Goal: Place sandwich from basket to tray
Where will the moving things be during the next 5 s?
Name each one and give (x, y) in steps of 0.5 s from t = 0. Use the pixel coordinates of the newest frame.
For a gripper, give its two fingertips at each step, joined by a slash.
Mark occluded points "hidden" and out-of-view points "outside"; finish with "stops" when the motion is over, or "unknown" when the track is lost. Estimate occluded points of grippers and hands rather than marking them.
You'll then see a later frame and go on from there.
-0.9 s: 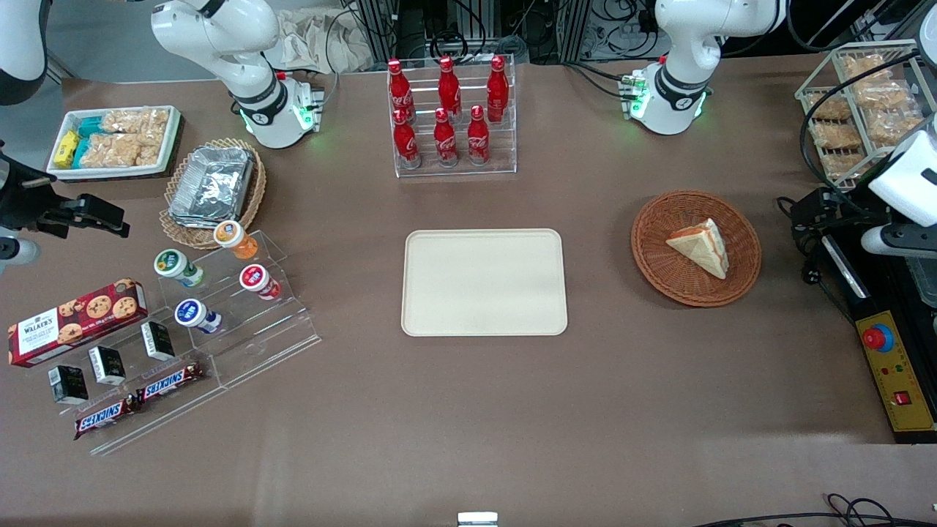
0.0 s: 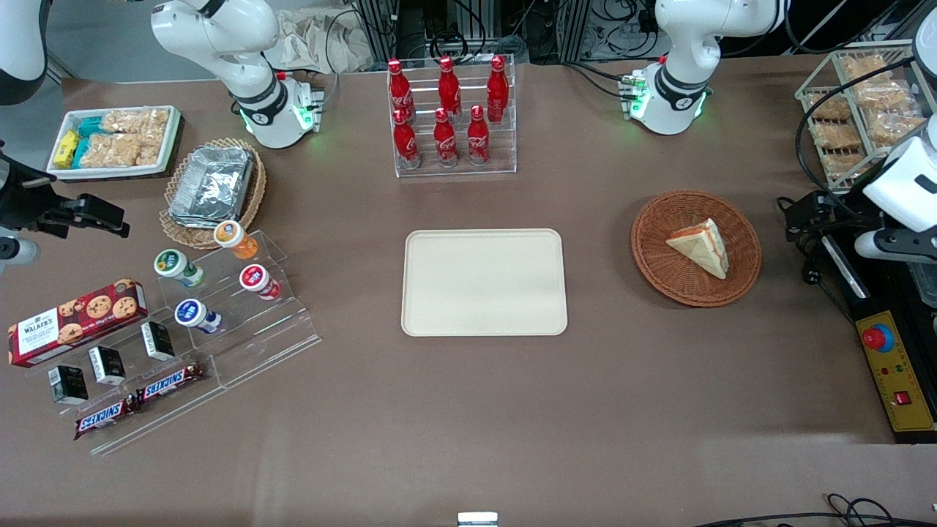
triangular sandwich: (701, 246) (701, 246) (701, 246) (701, 246) (701, 246) (701, 246) (701, 246) (708, 245) (717, 244) (727, 243) (754, 243)
gripper: (788, 237)/(851, 242) (787, 224)/(847, 228) (772, 215)/(825, 214) (759, 219)/(802, 213) (722, 229)/(755, 217) (705, 241)/(730, 219) (692, 251)/(710, 226) (691, 251)/(702, 233) (690, 248)/(696, 240) (711, 239)/(717, 232) (748, 234)/(756, 228)

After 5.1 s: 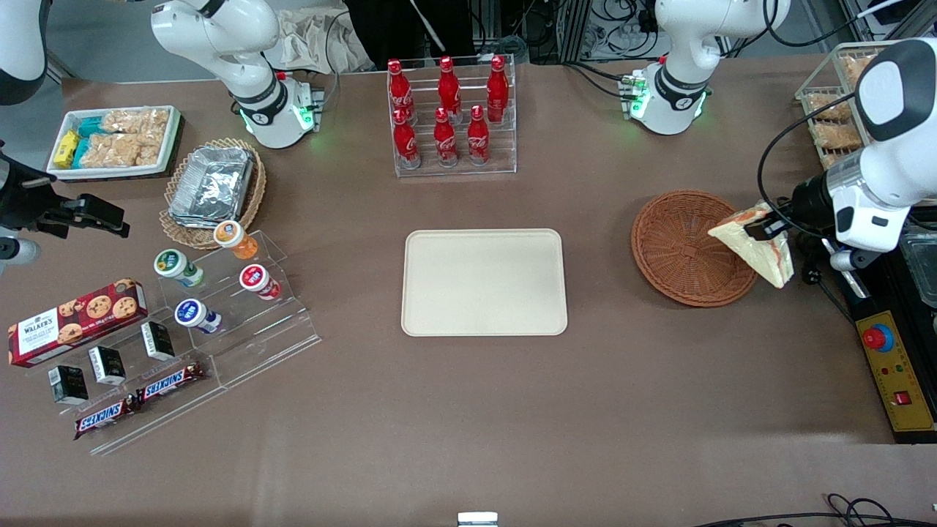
triangular sandwich: (758, 243) (670, 253) (607, 273) hidden hidden hidden hidden (549, 284) stops
gripper: (746, 234)/(754, 228) (661, 236)/(672, 233) (598, 254)/(609, 252) (553, 267)/(563, 266) (544, 269)/(554, 269) (544, 270)/(555, 270) (531, 274)/(566, 274) (558, 275)/(601, 273) (623, 268)/(671, 268) (708, 252)/(762, 256) (778, 234)/(842, 239)

